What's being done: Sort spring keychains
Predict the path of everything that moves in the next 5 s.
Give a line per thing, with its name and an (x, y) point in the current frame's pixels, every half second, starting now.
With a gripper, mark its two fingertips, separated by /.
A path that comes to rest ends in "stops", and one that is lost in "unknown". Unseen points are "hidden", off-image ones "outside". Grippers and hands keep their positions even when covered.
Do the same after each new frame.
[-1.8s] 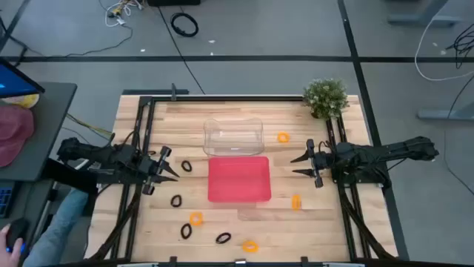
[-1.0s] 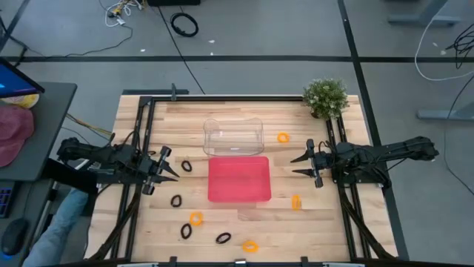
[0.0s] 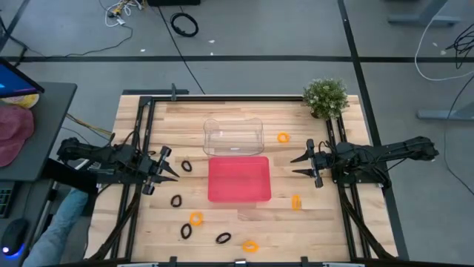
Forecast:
robot's right gripper: (293, 171)/(291, 162) (293, 171)/(291, 162) (293, 171)/(291, 162) (293, 171)/(291, 162) (293, 170)/(291, 161) (293, 170)/(291, 161) (295, 165)/(294, 157) (337, 144)/(335, 133) (361, 137)/(358, 126) (370, 132)/(367, 121) (350, 127)/(347, 115)

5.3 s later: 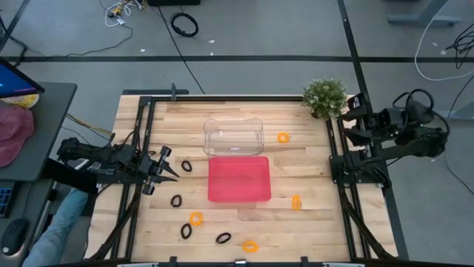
robot's right gripper: (338, 130)/(336, 118) (325, 129)/(324, 117) (317, 131)/(316, 120) (304, 136)/(303, 125) (292, 154)/(290, 143) (289, 170)/(285, 159) (293, 177)/(289, 166) (295, 178)/(292, 167) (298, 191)/(296, 181) (311, 198)/(309, 189) (311, 206)/(308, 197)

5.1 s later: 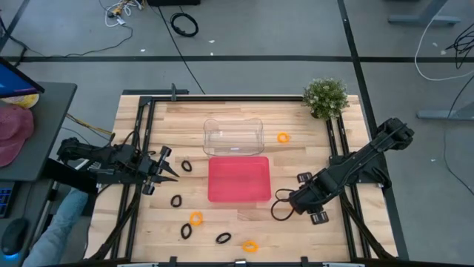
orange spring keychain: hidden hidden hidden hidden hidden hidden (295, 202) (296, 202) (283, 215) (256, 194) (251, 189)
robot's right gripper: (308, 208)/(305, 200) (303, 212)/(300, 203) (288, 223)/(284, 215) (289, 216)/(286, 208) (293, 209)/(292, 200) (300, 203)/(300, 194) (297, 196)/(297, 189) (299, 195)/(299, 192) (287, 211)/(287, 211) (255, 185)/(255, 185) (256, 183)/(256, 183)

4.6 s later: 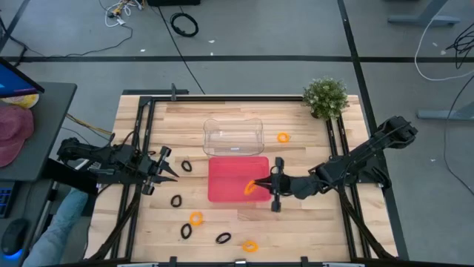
robot's right gripper: (255, 183)/(255, 183) (256, 183)/(256, 183) (256, 188)/(257, 181) (258, 189)/(259, 179) (259, 188)/(259, 179) (265, 173)/(266, 166) (274, 155)/(276, 149) (278, 141)/(281, 135) (279, 140)/(282, 135) (280, 144)/(283, 139) (285, 145)/(285, 145)

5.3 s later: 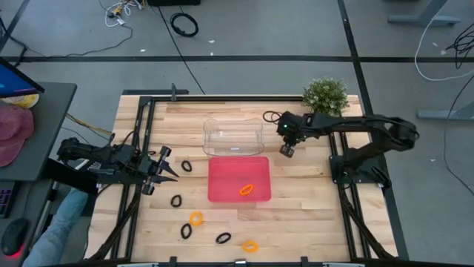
orange spring keychain: hidden (270, 129) (267, 145) (268, 161) (260, 166) (253, 171) (254, 172) (255, 174) (247, 172) (239, 171) (237, 171)
robot's right gripper: (285, 140)/(285, 140) (269, 134)/(269, 134) (267, 152)/(267, 152) (269, 166)/(269, 166) (257, 174)/(257, 173) (254, 177)/(254, 177) (254, 180)/(253, 174) (255, 183)/(253, 173) (252, 183)/(250, 172) (254, 193)/(251, 181) (260, 213)/(256, 200)

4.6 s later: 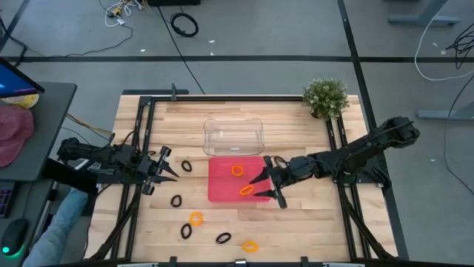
orange spring keychain: (250, 246) (250, 246) (250, 246) (249, 247) (247, 247) hidden (253, 211) (255, 186) (258, 171) (257, 170) (252, 170)
robot's right gripper: (254, 196)/(250, 185) (262, 218)/(258, 205) (259, 235)/(254, 222) (253, 244)/(246, 234) (252, 251)/(246, 242) (256, 236)/(256, 235) (254, 210)/(254, 209) (256, 178)/(256, 177) (256, 176)/(256, 175) (255, 176)/(255, 169) (255, 179)/(255, 165)

